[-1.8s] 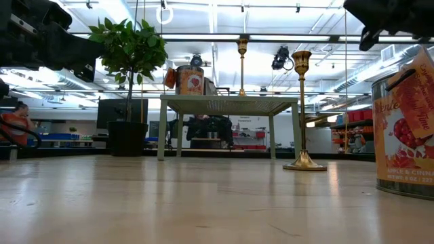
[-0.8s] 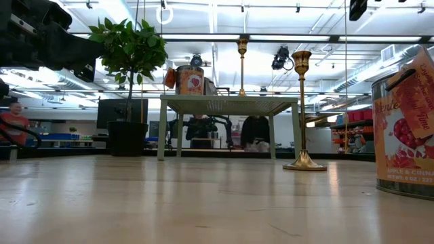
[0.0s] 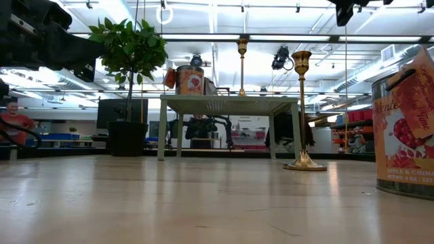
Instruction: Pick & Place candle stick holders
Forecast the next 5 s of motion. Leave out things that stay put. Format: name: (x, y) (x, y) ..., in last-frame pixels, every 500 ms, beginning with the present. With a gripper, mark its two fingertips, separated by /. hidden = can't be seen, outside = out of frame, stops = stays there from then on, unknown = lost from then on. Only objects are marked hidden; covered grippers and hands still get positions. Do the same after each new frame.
robot's right gripper: outside outside outside outside (279, 4)/(279, 4) (277, 10)/(277, 10) (276, 21)/(276, 21) (280, 41)/(280, 43) (280, 46)/(281, 48) (280, 44)/(281, 49) (273, 40)/(276, 49)

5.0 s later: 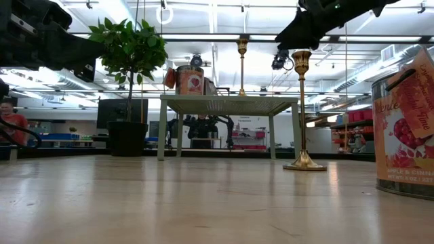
robot's right gripper: (274, 40)/(277, 48) (262, 53)/(267, 62) (250, 60)/(256, 68) (241, 61)/(248, 70) (237, 67)/(244, 75) (236, 67)/(244, 75) (236, 67)/(244, 75) (239, 55)/(247, 66) (244, 47)/(250, 59) (248, 44)/(254, 57) (249, 46)/(254, 58)

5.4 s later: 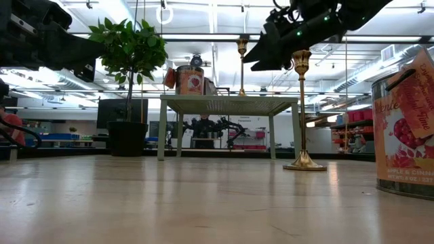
robot's right gripper: (243, 61)/(251, 69) (234, 68)/(245, 75) (230, 68)/(240, 75) (232, 69)/(239, 74) (233, 70)/(238, 74) (234, 70)/(237, 73) (234, 71)/(237, 73) (234, 70)/(236, 72) (235, 71)/(236, 72) (235, 70)/(236, 71) (236, 66)/(236, 67)

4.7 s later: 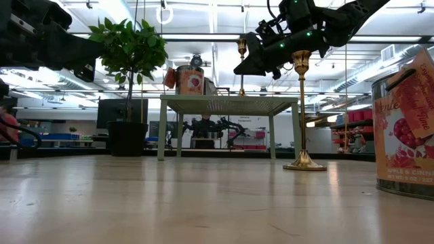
gold candlestick holder: (242, 70) (244, 62) (250, 67) (255, 72) (260, 77) (261, 79) (260, 81) stops
robot's right gripper: (235, 70)/(236, 71) (238, 60)/(239, 61) (248, 60)/(249, 61) (260, 67)/(261, 67) (254, 77)/(255, 77) (255, 80)/(256, 80) (252, 84)/(253, 84) stops

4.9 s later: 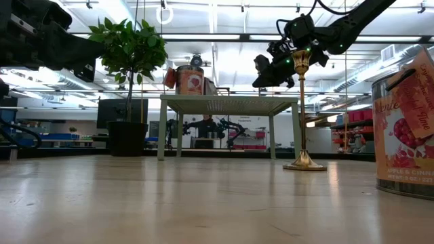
robot's right gripper: (253, 84)/(253, 84) (253, 84)/(254, 84) (254, 84)/(255, 84) (254, 84)/(255, 84) (253, 84)/(256, 85) (252, 83)/(258, 86) (250, 85)/(260, 90) (249, 88)/(260, 94) (249, 90)/(261, 98) (262, 82)/(273, 91) (276, 67)/(285, 80)

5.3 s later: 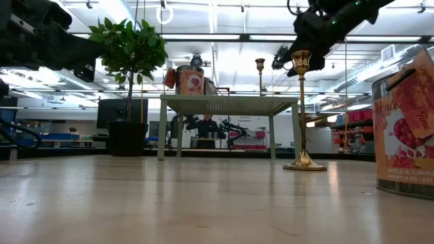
robot's right gripper: (282, 60)/(287, 74) (292, 35)/(291, 53) (299, 17)/(290, 41) (310, 4)/(292, 36) outside/(305, 19) outside/(316, 20) (410, 4)/(327, 46) outside/(345, 53) outside/(349, 59) outside/(354, 80) outside/(363, 80)

